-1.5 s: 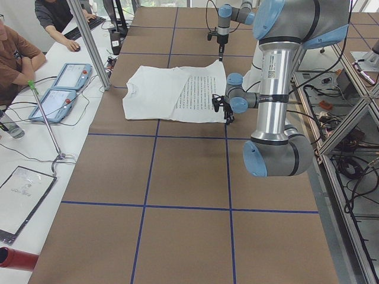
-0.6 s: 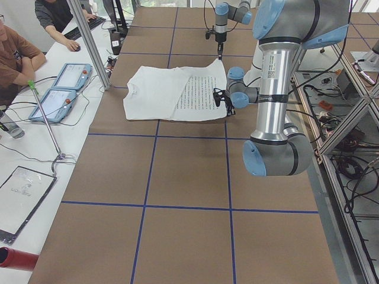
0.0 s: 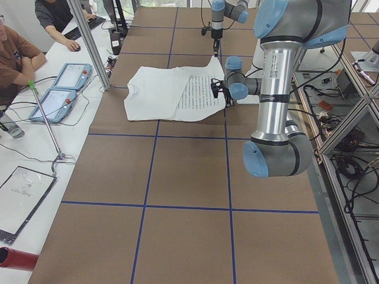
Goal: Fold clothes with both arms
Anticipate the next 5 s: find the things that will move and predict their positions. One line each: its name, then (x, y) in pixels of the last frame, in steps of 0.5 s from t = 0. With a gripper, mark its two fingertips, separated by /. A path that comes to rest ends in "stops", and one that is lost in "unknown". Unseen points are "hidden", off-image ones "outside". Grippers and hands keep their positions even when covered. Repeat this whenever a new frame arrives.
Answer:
white printed T-shirt: (175, 92) (170, 92) (165, 92) (160, 92) (157, 91) (154, 91) (153, 91) stops
robot's left gripper: (228, 107)/(227, 107) (221, 105)/(221, 104) (205, 95)/(205, 95) (177, 94)/(177, 94) (155, 99)/(154, 99) (137, 108)/(137, 107) (130, 115)/(130, 114) (126, 109)/(126, 109) stops
robot's right gripper: (217, 57)/(217, 57) (211, 52)/(211, 52) (203, 46)/(203, 46) (185, 44)/(185, 44) (164, 47)/(164, 47) (155, 50)/(155, 50) (150, 52)/(150, 52) (148, 53)/(148, 53) (146, 53)/(146, 53) (144, 55)/(144, 55) (143, 55)/(143, 55)

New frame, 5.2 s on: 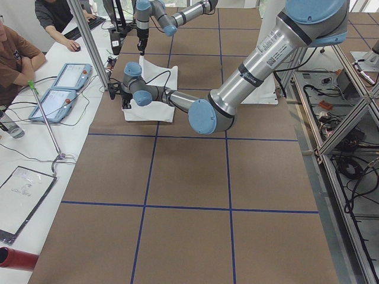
white printed T-shirt: (150, 92) (150, 93) (150, 94) (150, 95) (150, 95) (150, 95) (161, 86) (171, 77) (183, 71) (198, 67) (204, 66)
robot's left gripper: (125, 108)/(125, 107) (126, 111)/(123, 100) (127, 110)/(124, 97) (128, 109)/(125, 97) (127, 110)/(124, 97) (127, 110)/(124, 97) (127, 109)/(124, 96) (127, 107)/(125, 94) (129, 106)/(126, 93) (130, 106)/(128, 92) (131, 103)/(129, 90)
robot's right gripper: (143, 55)/(143, 55) (142, 57)/(146, 52) (158, 60)/(161, 55) (172, 68)/(173, 62) (174, 71)/(176, 66) (175, 69)/(175, 69) (177, 64)/(177, 64) (188, 52)/(188, 51) (208, 45)/(208, 45) (230, 45)/(230, 45) (243, 50)/(243, 50)

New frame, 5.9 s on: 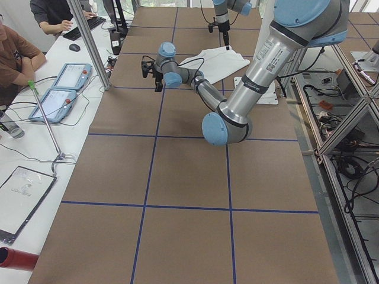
white printed T-shirt: (211, 66) (210, 66) (210, 66) (210, 66) (210, 66) (208, 67) (206, 69) (198, 74) (186, 82) (179, 84) (175, 83)
robot's left gripper: (154, 92)/(152, 79) (184, 88)/(180, 76) (198, 91)/(194, 80) (199, 91)/(195, 82) (198, 91)/(194, 83) (197, 89)/(195, 85) (192, 88)/(191, 87) (175, 91)/(175, 90) (156, 99)/(155, 98) (144, 96)/(143, 95) (140, 92)/(139, 91)
robot's right gripper: (230, 51)/(230, 46) (211, 41)/(212, 38) (206, 36)/(207, 34) (205, 36)/(207, 33) (205, 36)/(207, 33) (205, 36)/(207, 33) (204, 36)/(206, 33) stops

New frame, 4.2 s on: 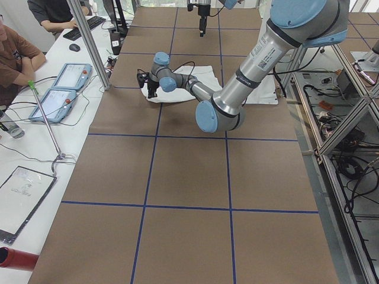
white printed T-shirt: (182, 85) (177, 84) (174, 84) stops
robot's left gripper: (150, 98)/(149, 97) (142, 94)/(142, 93) (139, 92)/(139, 91) (138, 92)/(138, 91) (136, 95)/(136, 85) (142, 99)/(142, 87) (156, 89)/(156, 77) (170, 83)/(170, 70) (175, 87)/(174, 74) (178, 91)/(177, 78) (178, 92)/(177, 79)
robot's right gripper: (202, 37)/(204, 35) (202, 38)/(204, 35) (202, 37)/(204, 35) (201, 38)/(203, 35) (200, 39)/(201, 36) (197, 48)/(198, 43) (197, 62)/(198, 55) (196, 73)/(196, 65) (201, 75)/(200, 67) (204, 76)/(203, 68) (204, 77)/(203, 68)

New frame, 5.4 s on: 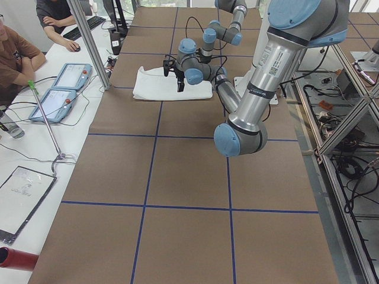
robot's right gripper: (204, 77)/(203, 68) (204, 76)/(203, 67) (203, 73)/(202, 64) (204, 67)/(202, 58) (203, 64)/(201, 55) (207, 68)/(204, 60) (209, 71)/(205, 62) (209, 72)/(205, 63) (208, 71)/(204, 63) (205, 67)/(201, 58) (202, 60)/(199, 51)

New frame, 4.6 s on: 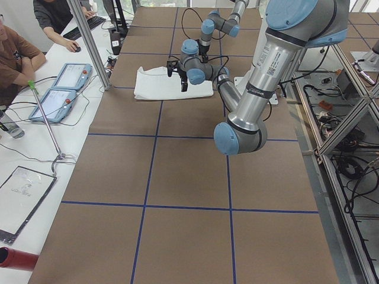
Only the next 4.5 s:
robot's right gripper: (204, 65)/(201, 56) (202, 60)/(199, 51) (197, 65)/(193, 56) (194, 70)/(190, 61) (191, 73)/(188, 63) (190, 73)/(187, 64) (190, 73)/(187, 64) (189, 72)/(186, 62) (187, 67)/(184, 58) (186, 61)/(182, 52)

